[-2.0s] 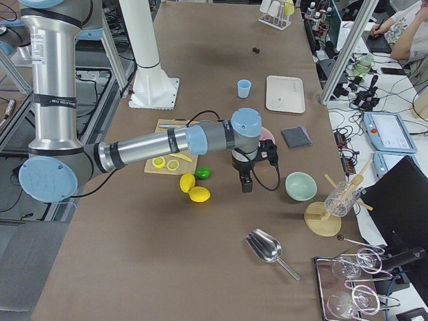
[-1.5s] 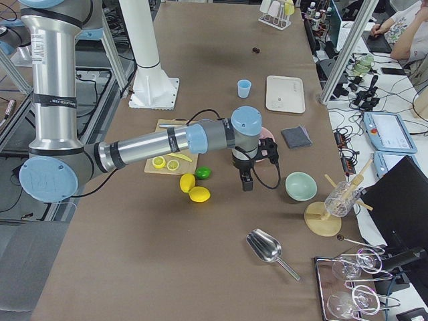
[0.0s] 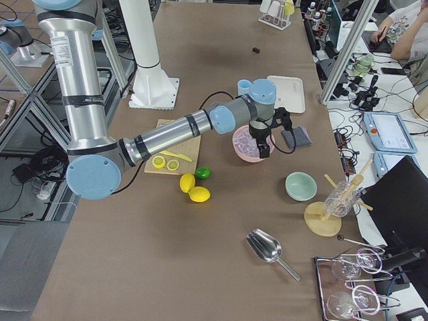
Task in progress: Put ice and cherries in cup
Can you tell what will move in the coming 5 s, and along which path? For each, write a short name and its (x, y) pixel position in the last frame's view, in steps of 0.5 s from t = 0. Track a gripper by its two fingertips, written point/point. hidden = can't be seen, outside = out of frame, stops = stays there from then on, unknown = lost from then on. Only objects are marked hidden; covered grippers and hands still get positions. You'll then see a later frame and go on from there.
clear ice cube: (255, 146) (255, 146) (255, 146) (255, 146) (255, 146) (255, 146) (255, 146) (255, 146) (256, 145) (257, 141) (260, 132)
robot's right gripper: (255, 140)/(262, 158) (245, 126)/(252, 141) (240, 130)/(248, 143) (245, 130)/(253, 142) (250, 136)/(258, 148) (250, 137)/(259, 150) (249, 137)/(256, 150) (248, 141)/(254, 151) (249, 142)/(252, 147) (250, 139)/(252, 144) (253, 131)/(256, 137)

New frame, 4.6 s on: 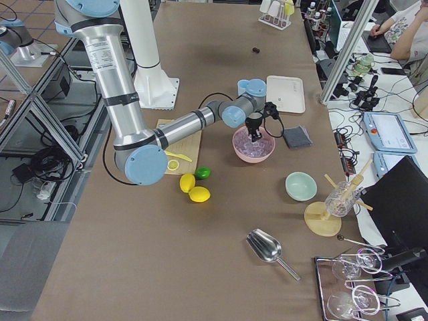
clear ice cube: (257, 140) (261, 129) (260, 114) (252, 92) (247, 81) (247, 83) hidden hidden hidden hidden hidden
robot's right gripper: (250, 136)/(253, 142) (255, 128)/(258, 134) (255, 97)/(257, 102) (246, 76)/(247, 81) (244, 78)/(245, 82) (245, 79)/(246, 83) (249, 77)/(252, 85) (261, 79)/(265, 91) (262, 110)/(268, 124) (253, 126)/(259, 139) (251, 132)/(258, 145)

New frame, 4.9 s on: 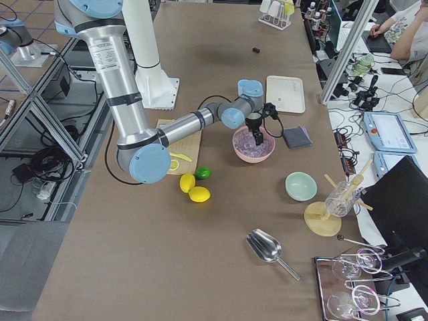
robot's right gripper: (251, 132)/(258, 144) (254, 133)/(260, 146) (255, 137)/(262, 150) (255, 137)/(262, 149) (253, 139)/(260, 151) (252, 139)/(258, 151) (251, 139)/(258, 150) (250, 139)/(256, 151) (251, 142)/(255, 149) (252, 142)/(255, 148) (251, 138)/(254, 144)

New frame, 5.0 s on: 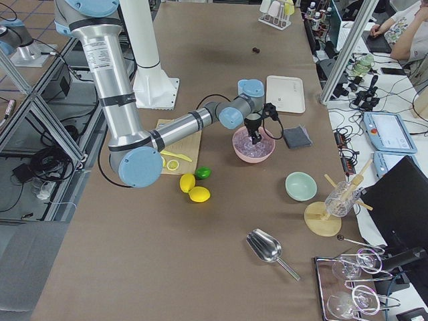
clear ice cube: (258, 143) (259, 109) (257, 85) (253, 81) (250, 79) (249, 80) hidden hidden hidden hidden hidden
robot's left gripper: outside outside outside outside outside outside outside outside outside/(262, 5) (266, 8)/(263, 14) (266, 21)/(262, 27)
robot's right gripper: (251, 136)/(254, 143) (251, 105)/(254, 111) (253, 74)/(255, 79) (250, 72)/(251, 77) (246, 75)/(248, 80) (245, 78)/(247, 83) (246, 76)/(248, 84) (271, 82)/(276, 93) (288, 123)/(297, 138) (263, 173)/(272, 191) (242, 192)/(248, 213)

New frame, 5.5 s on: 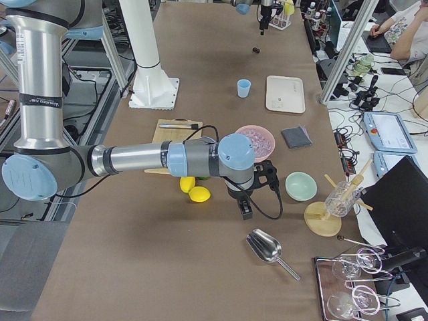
dark cherries: (256, 50) (256, 50) (256, 50) (256, 50) (258, 49) (259, 49) (260, 54) (261, 61) (262, 67) (258, 71) (254, 75)
robot's left gripper: (265, 30)/(260, 35) (261, 39)/(257, 44) (259, 46)/(254, 52) (258, 47)/(254, 52) (257, 49)/(255, 53) (258, 49)/(258, 51) (269, 48)/(269, 49) (268, 57)/(267, 57) (264, 67)/(263, 68) (260, 74)/(259, 75) (257, 75)/(256, 76)

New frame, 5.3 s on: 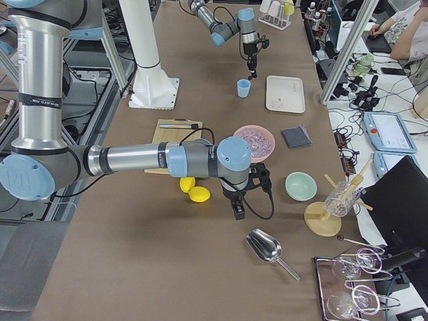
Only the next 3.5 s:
robot's left gripper: (254, 76)/(253, 77) (250, 77)/(249, 78) (248, 79)/(247, 80) (258, 64)/(256, 69) (275, 29)/(274, 33) (276, 10)/(275, 15) (273, 2)/(271, 8) (267, 2)/(264, 8)
robot's right gripper: (232, 193)/(238, 214) (232, 193)/(238, 214) (232, 192)/(238, 214) (232, 192)/(238, 214) (232, 192)/(238, 214) (233, 190)/(240, 213) (235, 187)/(242, 210) (237, 182)/(244, 205)

